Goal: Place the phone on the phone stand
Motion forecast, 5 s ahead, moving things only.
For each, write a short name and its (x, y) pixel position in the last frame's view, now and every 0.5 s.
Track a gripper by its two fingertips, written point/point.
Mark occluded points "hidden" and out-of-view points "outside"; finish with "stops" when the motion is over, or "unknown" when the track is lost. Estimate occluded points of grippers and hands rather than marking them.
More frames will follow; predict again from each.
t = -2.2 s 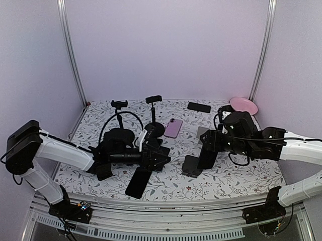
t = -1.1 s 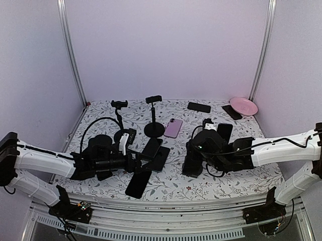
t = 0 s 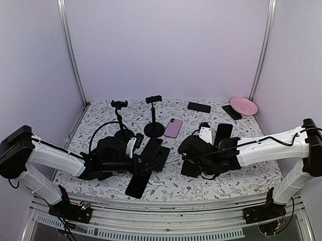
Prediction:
robot's left gripper: (149, 161)/(159, 164) (154, 162)/(163, 166) (158, 164)/(167, 167) (160, 166)/(168, 169) (162, 167)/(171, 171) (164, 167)/(173, 171) (168, 168)/(176, 171) (169, 168)/(176, 171) stops

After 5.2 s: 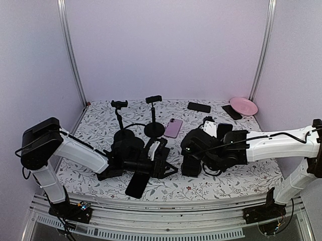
black phone with blue edge: (192, 161) (192, 161) (192, 161) (192, 161) (192, 161) (192, 161) (194, 160) (200, 161) (207, 162) (211, 159) (213, 158)
black phone stand: (192, 166) (192, 166) (192, 166) (192, 166) (192, 166) (192, 166) (195, 166) (199, 166) (204, 167) (208, 165) (210, 164)
robot's left gripper: (170, 168)/(177, 171) (164, 163)/(171, 166) (150, 156)/(158, 158) (151, 164)/(159, 166) (171, 167)/(175, 167) (179, 169)/(179, 169) (184, 169)/(184, 169) (191, 171)/(191, 171) (196, 174)/(196, 174) (202, 171)/(202, 171) (202, 171)/(202, 171)
robot's right gripper: (186, 142)/(209, 147) (189, 143)/(211, 146) (169, 159)/(190, 157) (187, 173)/(207, 173) (214, 161)/(224, 167) (217, 161)/(220, 163) (218, 153)/(222, 155) (223, 153)/(227, 155) (226, 143)/(230, 146) (229, 143)/(233, 145) (230, 142)/(234, 145)

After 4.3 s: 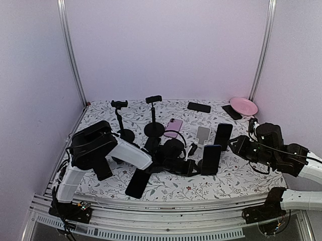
black phone with blue edge: (211, 160) (213, 159) (213, 158) (214, 158) (217, 158) (219, 159) stops
black phone stand: (208, 165) (209, 164) (210, 164) (211, 164) (214, 164) (216, 164) stops
robot's left gripper: (200, 172)/(200, 172) (204, 170)/(204, 170) (199, 170)/(199, 170) (199, 166)/(199, 166) (203, 164)/(203, 164) (206, 162)/(206, 162) (208, 162)/(208, 162) (201, 163)/(201, 163) (191, 140)/(196, 141) (180, 148)/(185, 150) (181, 143)/(185, 146)
robot's right gripper: (228, 142)/(232, 145) (230, 142)/(234, 144) (230, 142)/(234, 145) (230, 142)/(234, 145) (231, 142)/(235, 144) (233, 140)/(236, 143) (233, 140)/(237, 143) (230, 138)/(237, 142) (225, 128)/(237, 134) stops

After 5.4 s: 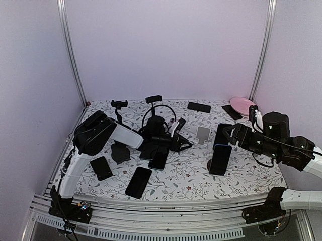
white phone stand: (202, 137) (202, 137) (202, 137) (200, 137) (193, 141) (190, 158) (190, 169) stops
robot's left gripper: (187, 141)/(191, 145) (193, 138)/(196, 142) (200, 139)/(203, 142) (199, 142)/(200, 143) (192, 146)/(192, 146) (188, 165)/(188, 165) (188, 177)/(188, 177) (187, 172)/(189, 181) (178, 156)/(185, 168) (151, 160)/(165, 166) (130, 176)/(148, 181)
robot's right gripper: (224, 130)/(236, 136) (223, 130)/(235, 135) (223, 130)/(235, 135) (222, 131)/(234, 136) (222, 133)/(235, 138) (222, 132)/(233, 136) (220, 132)/(232, 136) (220, 134)/(234, 139) (221, 134)/(236, 139) (219, 133)/(235, 139) (217, 133)/(233, 139)

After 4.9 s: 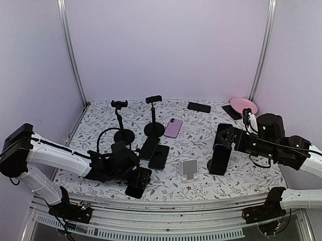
black phone: (138, 182) (138, 182) (139, 182) (133, 184) (140, 179) (148, 175) (152, 173) (158, 171) (169, 168) (181, 167) (185, 171)
robot's left gripper: (132, 175)/(150, 180) (131, 175)/(150, 181) (136, 175)/(150, 179) (131, 175)/(145, 180) (136, 163)/(150, 169) (146, 160)/(160, 170) (151, 158)/(165, 170) (155, 158)/(169, 172) (159, 156)/(169, 169) (175, 168)/(175, 178) (178, 168)/(177, 176)
robot's right gripper: (218, 135)/(234, 140) (218, 132)/(233, 137) (214, 134)/(230, 139) (188, 138)/(206, 140) (164, 145)/(181, 146) (154, 158)/(167, 157) (156, 160)/(162, 159) (162, 158)/(163, 158) (177, 152)/(178, 152) (185, 155)/(186, 154) (190, 160)/(190, 159)

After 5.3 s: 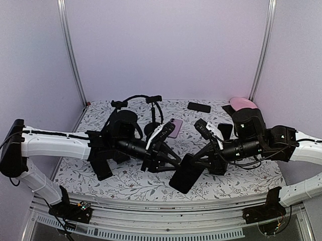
black phone: (187, 173) (188, 176) (188, 174) (189, 167) (190, 160) (189, 164) stops
robot's left gripper: (180, 161)/(179, 167) (185, 171)/(185, 172) (183, 170)/(184, 171) (188, 154)/(188, 155) (184, 157)/(185, 157) (184, 160)/(184, 161) (184, 159)/(185, 163) (181, 153)/(188, 167) (169, 145)/(178, 159) (152, 140)/(163, 150) (135, 140)/(147, 146)
robot's right gripper: (191, 162)/(192, 160) (191, 166)/(192, 164) (190, 160)/(202, 146) (208, 135)/(221, 129) (212, 136)/(225, 130) (212, 137)/(224, 131) (211, 137)/(224, 131) (211, 138)/(224, 131) (210, 140)/(223, 134) (206, 139)/(221, 138) (206, 138)/(220, 141)

